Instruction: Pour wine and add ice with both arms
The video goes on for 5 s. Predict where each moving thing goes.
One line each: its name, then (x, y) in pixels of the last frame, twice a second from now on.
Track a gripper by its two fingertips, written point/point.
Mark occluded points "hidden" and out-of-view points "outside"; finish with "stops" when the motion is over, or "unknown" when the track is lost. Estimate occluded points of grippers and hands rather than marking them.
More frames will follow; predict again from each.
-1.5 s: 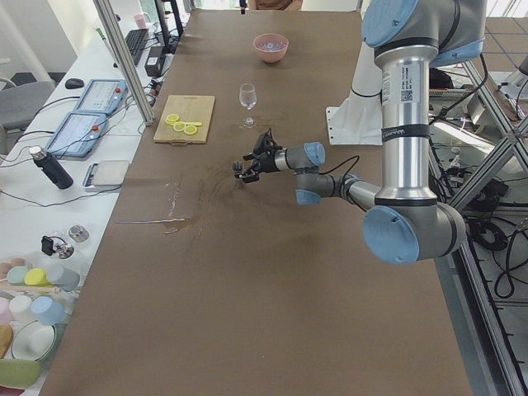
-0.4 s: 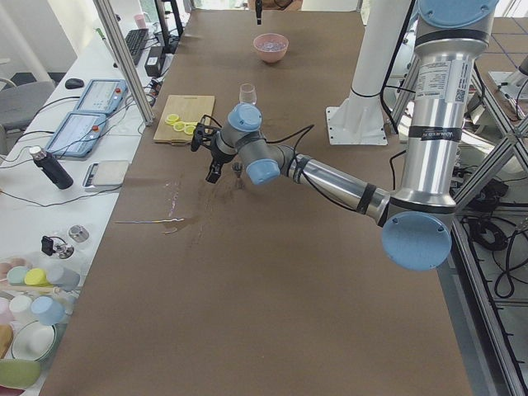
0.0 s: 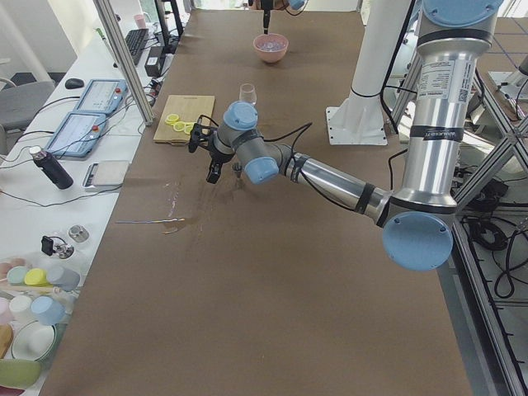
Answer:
clear ice cube: (269, 46) (269, 46) (269, 46) (269, 46) (269, 46) (268, 46) (266, 44) (258, 38) (249, 33) (248, 44) (247, 57)
robot's left gripper: (209, 180)/(214, 158) (209, 180)/(214, 158) (209, 181)/(214, 159) (209, 182)/(213, 159) (208, 181)/(213, 159) (208, 181)/(214, 158) (209, 181)/(214, 159) (208, 184)/(212, 161) (201, 204)/(209, 181) (196, 231)/(207, 208) (197, 237)/(207, 213)
robot's right gripper: (265, 36)/(266, 29) (268, 44)/(269, 38) (269, 49)/(269, 43) (268, 50)/(269, 44) (268, 50)/(268, 46) (267, 49)/(268, 47) (265, 44)/(265, 42) (253, 35)/(254, 33) (247, 33)/(248, 32) (244, 44)/(246, 43) (244, 59)/(246, 58)

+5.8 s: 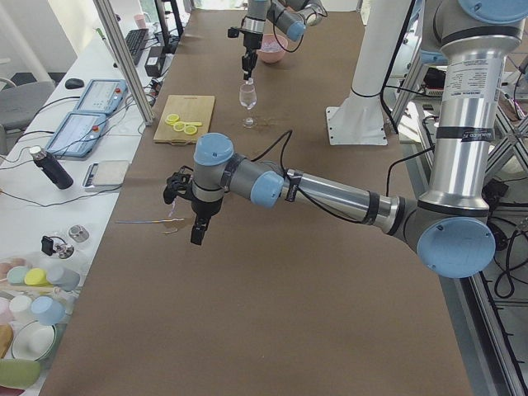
clear ice cube: (249, 81) (249, 88) (248, 96) (248, 102) stops
robot's left gripper: (198, 243)/(207, 219) (198, 243)/(207, 219) (197, 243)/(207, 218) (197, 242)/(207, 218) (196, 241)/(205, 217) (190, 246)/(199, 221) (189, 256)/(197, 230) (192, 268)/(199, 241) (197, 278)/(203, 250) (206, 285)/(209, 257) (212, 292)/(214, 263)
robot's right gripper: (245, 82)/(247, 81) (246, 84)/(248, 83) (244, 83)/(246, 81) (242, 82)/(246, 81) (239, 78)/(246, 74) (238, 55)/(242, 50) (240, 32)/(240, 24) (245, 14)/(243, 6) (251, 10)/(250, 4) stops

